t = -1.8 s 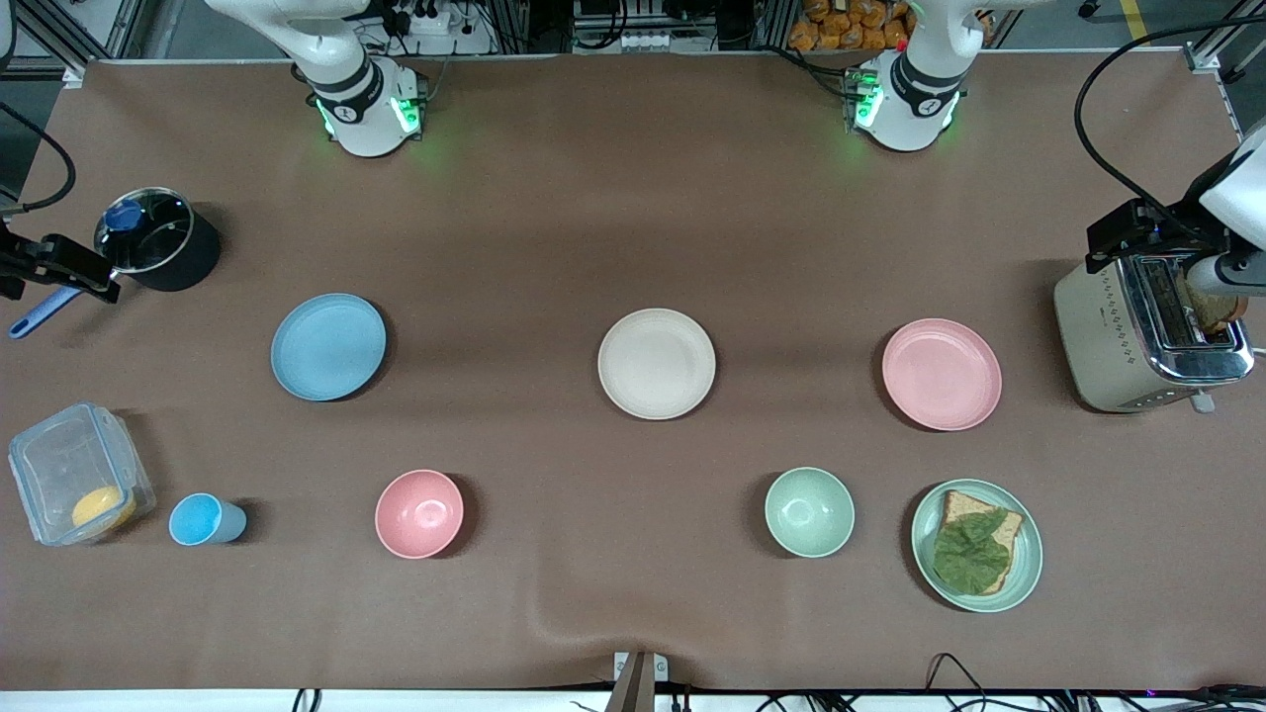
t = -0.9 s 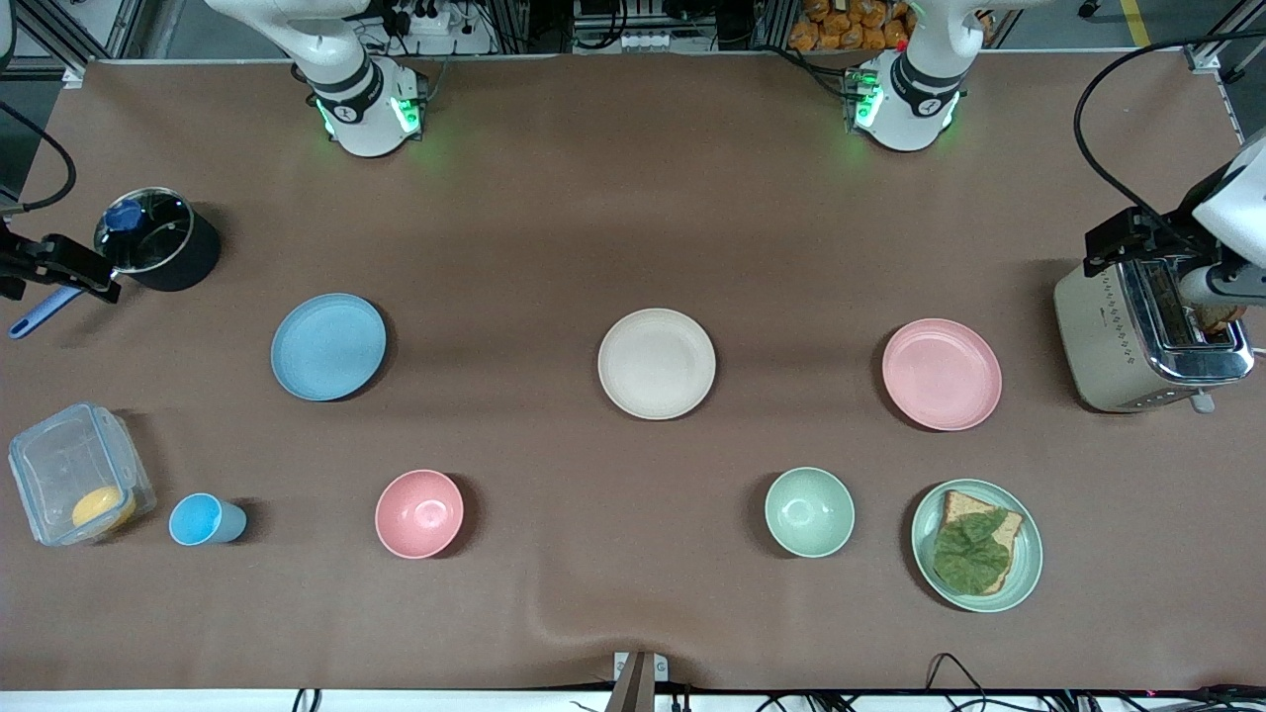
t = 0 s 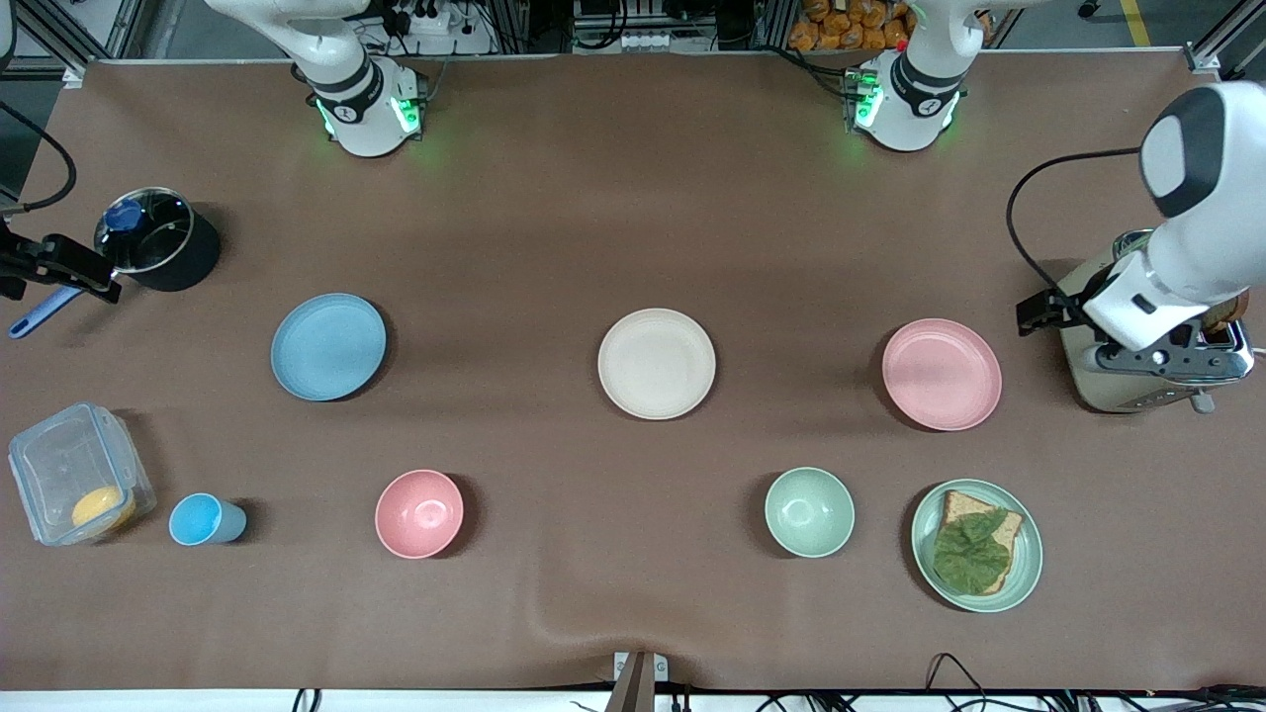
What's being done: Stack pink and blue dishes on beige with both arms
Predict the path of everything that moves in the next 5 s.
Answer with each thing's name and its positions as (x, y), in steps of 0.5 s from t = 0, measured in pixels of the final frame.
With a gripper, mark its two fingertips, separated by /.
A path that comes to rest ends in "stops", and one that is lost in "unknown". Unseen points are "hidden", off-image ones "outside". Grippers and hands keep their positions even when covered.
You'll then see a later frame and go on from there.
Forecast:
pink plate: (942, 374) (942, 374) (942, 374) (942, 374) (942, 374) (942, 374) (933, 383) (890, 389) (794, 374) (697, 360) (655, 358)
blue plate: (328, 346) (328, 346) (328, 346) (328, 346) (328, 346) (328, 346) (328, 346) (328, 351) (328, 365) (328, 380) (343, 385)
robot's left gripper: (1023, 332)/(1092, 335) (1008, 345)/(1072, 348) (1004, 352)/(1065, 354) (992, 370)/(1049, 370) (979, 376)/(1031, 376) (972, 383)/(1006, 383) (986, 386)/(992, 386) (969, 393)/(971, 393) (878, 386)/(881, 387) (753, 355)/(755, 355) (710, 359)/(712, 359)
robot's right gripper: (26, 292)/(114, 295) (36, 295)/(122, 298) (53, 301)/(136, 304) (139, 336)/(209, 336) (200, 351)/(259, 352) (234, 350)/(284, 354) (252, 355)/(294, 356) (278, 355)/(284, 354) (277, 361)/(280, 360) (266, 379)/(268, 379) (284, 387)/(286, 387)

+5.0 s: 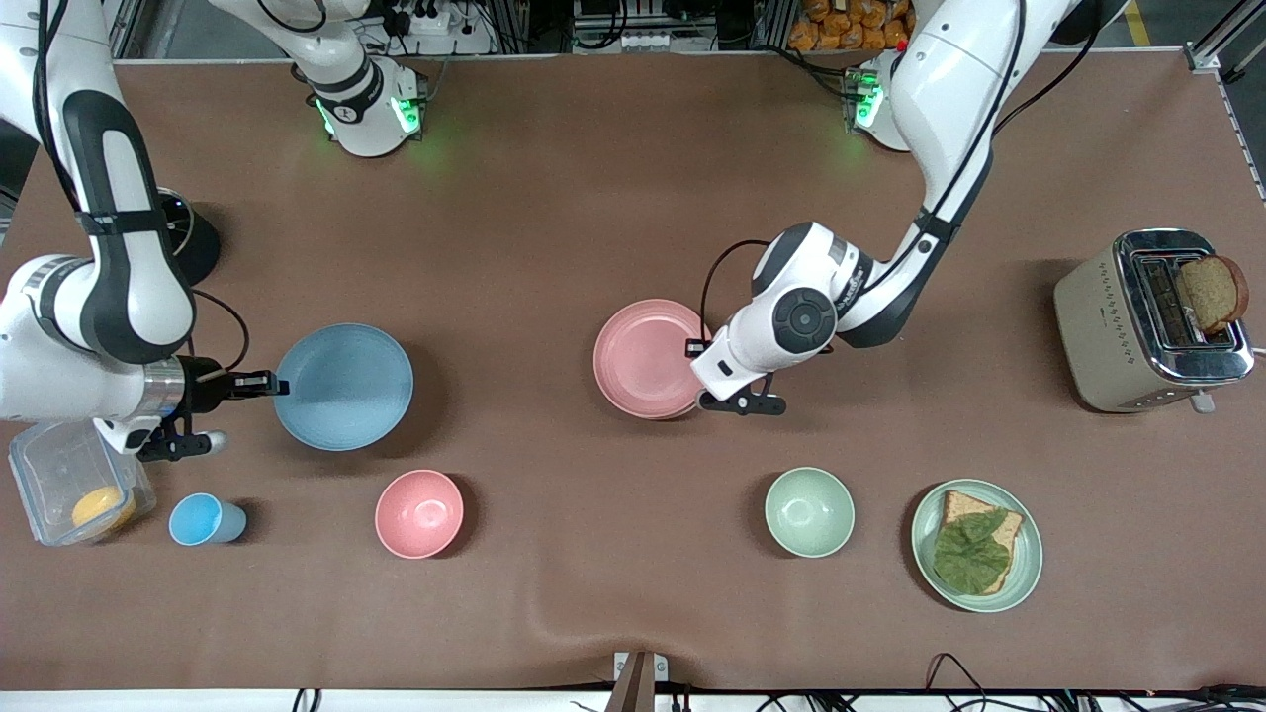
blue plate: (344, 386) (342, 384) (340, 384) (341, 382) (391, 382) (575, 373) (643, 366) (651, 364) stops
robot's left gripper: (708, 358)/(711, 359) (707, 358)/(710, 358) (707, 358)/(710, 358) (694, 363)/(727, 365) (779, 374)/(840, 374) (940, 335)/(1018, 325) (970, 319)/(1051, 305) (974, 314)/(1055, 301) (975, 314)/(1056, 301) (978, 312)/(1061, 303) (992, 311)/(1077, 305)
robot's right gripper: (283, 387)/(285, 387) (282, 385)/(284, 384) (281, 385)/(283, 384) (278, 384)/(280, 384) (324, 390)/(326, 389) (525, 383)/(527, 382) (587, 378)/(589, 378) (595, 379)/(614, 370) (492, 427)/(543, 407) (290, 399)/(355, 383) (108, 316)/(184, 308)

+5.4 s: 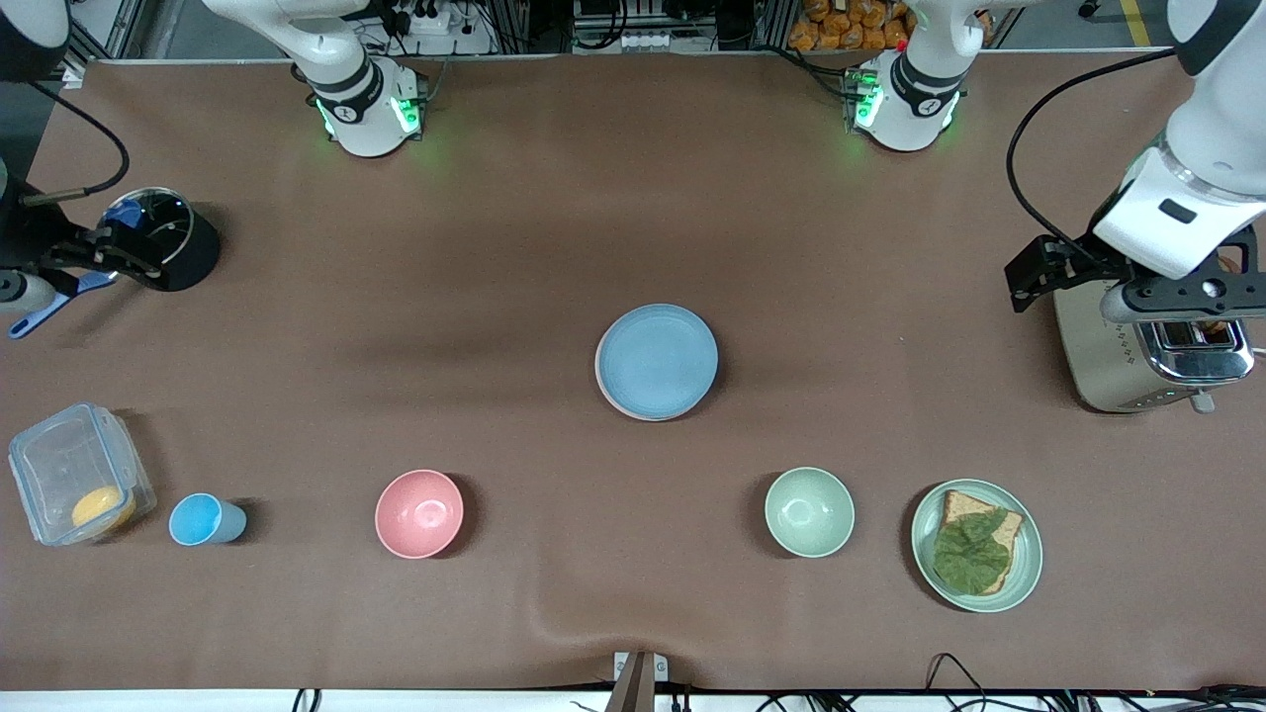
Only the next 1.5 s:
robot's left gripper: (1018, 306)/(1105, 303) (1008, 293)/(1093, 292) (1005, 283)/(1089, 286) (1024, 274)/(1109, 277)

